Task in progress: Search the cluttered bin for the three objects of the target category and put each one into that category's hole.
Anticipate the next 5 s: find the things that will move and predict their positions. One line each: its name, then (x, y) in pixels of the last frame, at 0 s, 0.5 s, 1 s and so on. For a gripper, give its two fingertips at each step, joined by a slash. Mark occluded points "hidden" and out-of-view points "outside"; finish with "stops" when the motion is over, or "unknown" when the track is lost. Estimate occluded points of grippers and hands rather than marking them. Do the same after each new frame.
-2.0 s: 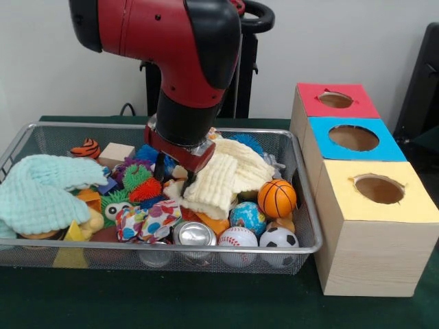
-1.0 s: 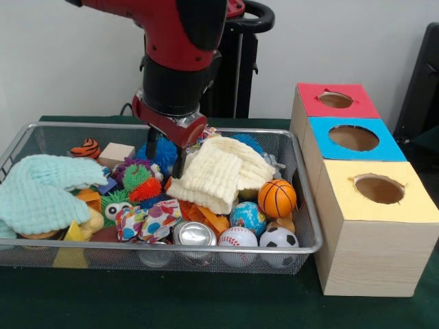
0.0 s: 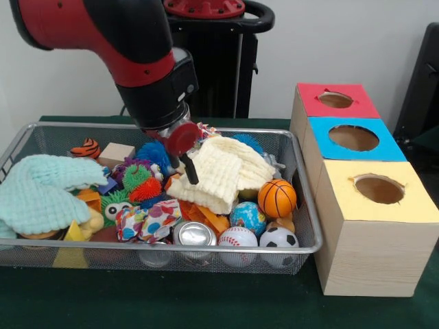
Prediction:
cream knitted cloth: (221, 173) (229, 171) (239, 171) (245, 171) (256, 166) (261, 165) (261, 165) (258, 166) (255, 164) stops
gripper: (186, 177)/(171, 165) (210, 187)/(197, 177) (229, 193)/(215, 184) (226, 191)/(226, 191) (245, 183)/(245, 182) (260, 183)/(247, 175) (262, 183)/(248, 175) (260, 174)/(241, 167) (252, 156)/(231, 148) (229, 151)/(209, 141) (218, 142)/(197, 132)

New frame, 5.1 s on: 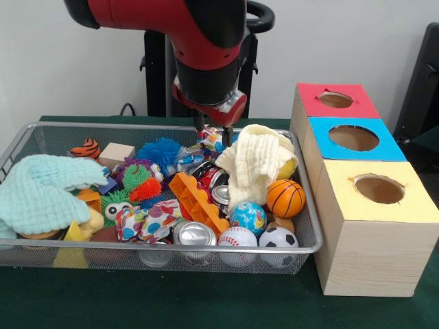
gripper: (220, 140)/(199, 129) (226, 142)/(205, 130) (228, 140)/(208, 127) (222, 147)/(202, 133) (215, 144)/(195, 130) (206, 144)/(187, 129) (200, 144)/(181, 129) (207, 162)/(188, 149) (215, 166)/(197, 153) (217, 164)/(199, 152) (211, 160)/(194, 148)

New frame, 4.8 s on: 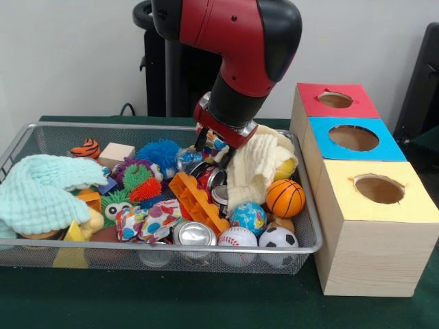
gripper: (215, 162)/(197, 150) (209, 159)/(191, 147) (205, 158)/(187, 145) (204, 155)/(186, 141) (204, 154)/(186, 141) (205, 147)/(187, 133) (202, 138)/(185, 124) (197, 138)/(180, 124) (196, 140)/(180, 127) (199, 140)/(183, 127) (201, 141)/(185, 128)

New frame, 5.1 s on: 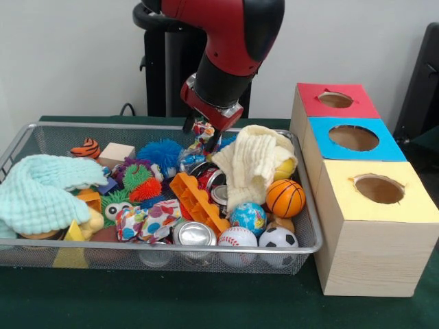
crushed clear plastic bottle: (191, 161) (191, 161) (191, 161) (191, 161) (191, 161) (189, 162) (187, 162) (185, 162) (185, 163) (182, 163) (181, 161)
gripper: (201, 143)/(185, 130) (203, 153)/(186, 140) (205, 152)/(188, 139) (199, 151)/(182, 138) (195, 152)/(179, 138) (195, 154)/(179, 140) (194, 155)/(179, 141) (194, 156)/(179, 143) (186, 149)/(185, 148) (182, 147)/(182, 147) (182, 146)/(182, 146)

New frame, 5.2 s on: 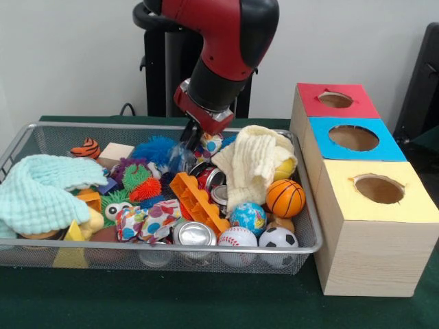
crushed clear plastic bottle: (181, 160) (174, 150) (180, 142) (202, 124) (233, 101) (284, 76) (325, 66) (343, 68) (344, 73) (335, 81) (324, 96)
gripper: (182, 142)/(182, 142) (177, 131)/(177, 131) (184, 123)/(184, 123) (205, 105)/(205, 105) (233, 81)/(233, 81) (290, 54)/(290, 54) (333, 42)/(333, 42) (340, 52)/(340, 52) (341, 56)/(341, 56) (330, 66)/(330, 66) (321, 83)/(321, 83)

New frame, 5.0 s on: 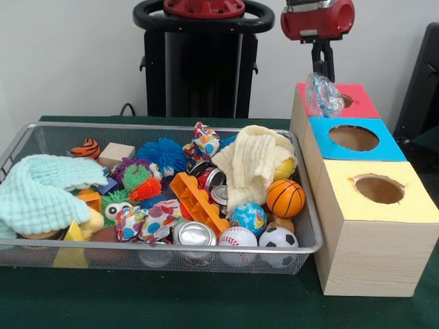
crushed clear plastic bottle: (324, 96) (321, 113) (329, 121) (342, 122) (354, 123) (357, 124) (361, 123) (364, 121) (364, 121) hidden hidden
gripper: (321, 81)/(321, 81) (316, 101)/(316, 101) (324, 106)/(324, 106) (336, 106)/(336, 106) (348, 107)/(348, 107) (351, 109)/(351, 109) (355, 108)/(355, 108) (356, 107)/(356, 107) (358, 107)/(354, 107) (361, 107)/(339, 109) (354, 110)/(333, 111)

